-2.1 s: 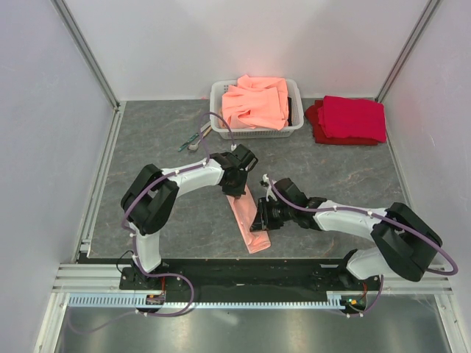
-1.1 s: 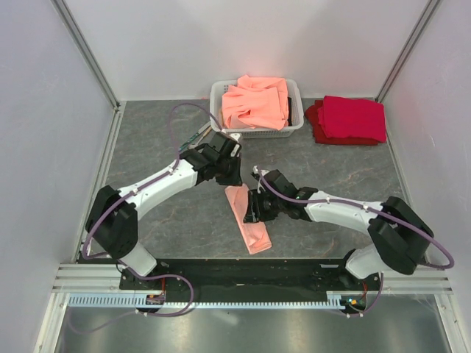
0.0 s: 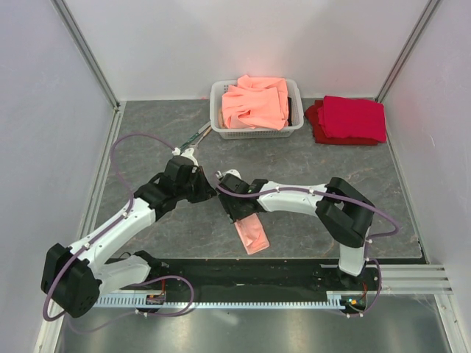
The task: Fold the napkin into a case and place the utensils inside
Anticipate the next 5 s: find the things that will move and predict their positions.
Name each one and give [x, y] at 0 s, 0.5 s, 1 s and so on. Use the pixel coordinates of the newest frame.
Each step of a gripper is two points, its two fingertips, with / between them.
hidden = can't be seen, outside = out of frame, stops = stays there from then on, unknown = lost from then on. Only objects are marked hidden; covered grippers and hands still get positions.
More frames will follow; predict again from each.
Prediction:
folded pink napkin: [247, 219] [248, 218] [239, 224] [225, 230] [220, 229] [228, 220] [229, 219] [227, 216] [223, 212] [217, 210] [210, 210]
robot's left gripper: [216, 193]/[216, 193] [206, 199]/[206, 199] [191, 192]/[192, 192] [193, 190]/[193, 190] [198, 192]/[198, 192] [212, 195]/[213, 195] [220, 200]/[220, 200] [220, 196]/[221, 196] [227, 178]/[232, 175] [207, 177]/[213, 175] [185, 191]/[192, 187]
robot's right gripper: [232, 219]/[243, 214] [238, 214]/[242, 213] [228, 219]/[228, 219] [210, 222]/[210, 222] [213, 223]/[213, 223] [238, 192]/[249, 192] [239, 230]/[242, 229] [244, 232]/[247, 231] [219, 239]/[225, 239] [229, 237]/[236, 235] [180, 232]/[186, 232]

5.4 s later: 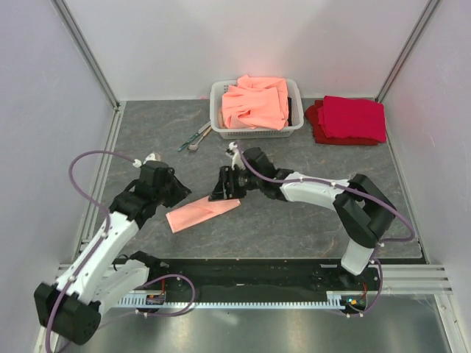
folded pink napkin: [203, 210] [203, 210] [200, 211] [190, 214] stops
wooden-handled spoon: [200, 138] [200, 138] [200, 138] [200, 138] [200, 138] [200, 138] [201, 137] [202, 136] [202, 143] [220, 168] [235, 190]
robot's left gripper: [187, 193]/[189, 191] [184, 200]/[184, 200] [180, 207]/[180, 207] [169, 194]/[173, 190] [187, 151]/[195, 143] [193, 152]/[199, 144] [190, 146]/[195, 139] [193, 143]/[193, 143] [171, 133]/[171, 133] [201, 165]/[201, 165] [216, 180]/[216, 180]
robot's right gripper: [210, 199]/[219, 198] [238, 195]/[242, 195] [234, 207]/[238, 207] [232, 215]/[239, 216] [243, 210]/[255, 209] [254, 207]/[265, 206] [255, 206]/[267, 205] [256, 207]/[267, 206] [251, 194]/[265, 190] [241, 190]/[252, 179] [241, 204]/[243, 201]

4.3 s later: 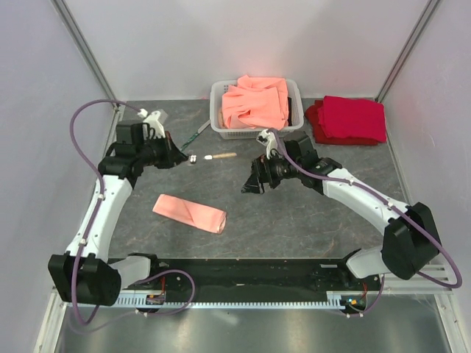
wooden-handled spoon: [211, 157] [235, 188] [234, 193] [232, 194] [230, 196] [217, 196] [196, 194] [174, 192] [177, 195] [192, 200] [207, 205]
robot's left gripper: [187, 158]/[187, 158] [215, 180]/[215, 180] [210, 179]/[218, 184] [201, 188]/[209, 189] [209, 187]/[212, 188] [202, 187]/[202, 187] [170, 181]/[170, 181] [155, 185]/[155, 185] [152, 179]/[152, 179] [179, 187]/[179, 187] [190, 193]/[190, 193]
robot's right gripper: [242, 190]/[254, 182] [239, 206]/[247, 196] [239, 210]/[240, 209] [234, 210]/[235, 209] [231, 211]/[232, 211] [227, 214]/[231, 210] [238, 202]/[247, 199] [239, 212]/[247, 210] [237, 215]/[246, 212] [223, 208]/[232, 200] [198, 202]/[202, 195]

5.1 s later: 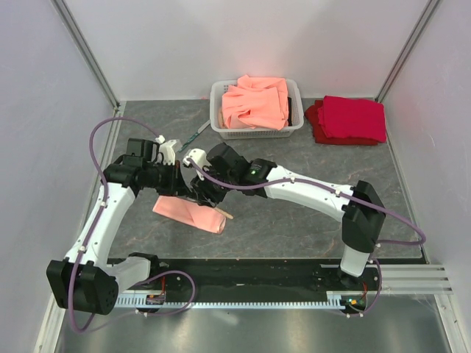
folded pink napkin: [190, 214] [190, 214] [190, 214] [190, 214] [190, 214] [194, 215] [227, 215] stops
wooden-handled spoon: [208, 206] [210, 207] [212, 206] [211, 203] [240, 182] [239, 180] [244, 173] [238, 169] [209, 186] [205, 189] [204, 192]
robot's left gripper: [190, 193]/[190, 193] [192, 196]/[192, 196] [192, 194]/[192, 194] [186, 190]/[196, 188] [189, 200]/[189, 200] [200, 216]/[200, 216] [232, 214]/[232, 214] [219, 207]/[219, 207] [195, 200]/[195, 200] stops
robot's right gripper: [199, 203]/[203, 195] [203, 206]/[206, 201] [201, 202]/[202, 200] [203, 199]/[203, 199] [235, 177]/[235, 177] [232, 175]/[232, 175] [237, 168]/[237, 168] [233, 163]/[233, 163] [203, 182]/[203, 182] [198, 186]/[198, 186] [197, 190]/[197, 190]

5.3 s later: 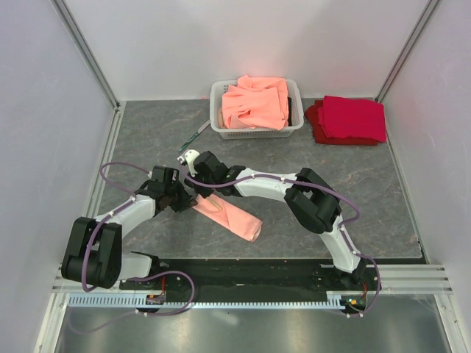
wooden-handled spoon: [203, 193] [206, 195] [209, 199] [210, 201] [211, 201] [212, 201] [213, 201] [216, 205] [210, 201] [213, 205] [216, 210]
robot's right gripper: [198, 190]/[198, 190] [201, 193]/[201, 193] [204, 199]/[204, 199] [207, 201]/[207, 201] [207, 201]/[207, 201] [208, 200]/[208, 200] [206, 196]/[206, 196] [211, 202]/[211, 202] [202, 196]/[202, 196] [209, 204]/[209, 204] [212, 209]/[212, 209]

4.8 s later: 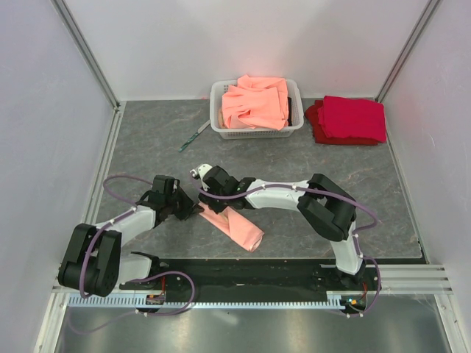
wooden-handled spoon: [216, 208] [217, 212] [218, 213] [220, 215] [226, 221] [230, 225] stops
robot's left gripper: [202, 208]/[202, 208] [202, 209]/[202, 209] [201, 208]/[201, 208] [201, 209]/[201, 209] [201, 209]/[201, 209] [201, 209]/[201, 209] [201, 205]/[201, 205] [183, 182]/[194, 172] [177, 132]/[188, 130] [181, 144]/[189, 144] [186, 146]/[186, 146]
robot's right gripper: [211, 206]/[211, 206] [214, 213]/[214, 212] [215, 214]/[216, 212] [217, 213]/[217, 213] [222, 215]/[222, 215] [225, 219]/[225, 219] [216, 221]/[226, 211] [215, 192]/[235, 181] [248, 192]/[269, 182] stops

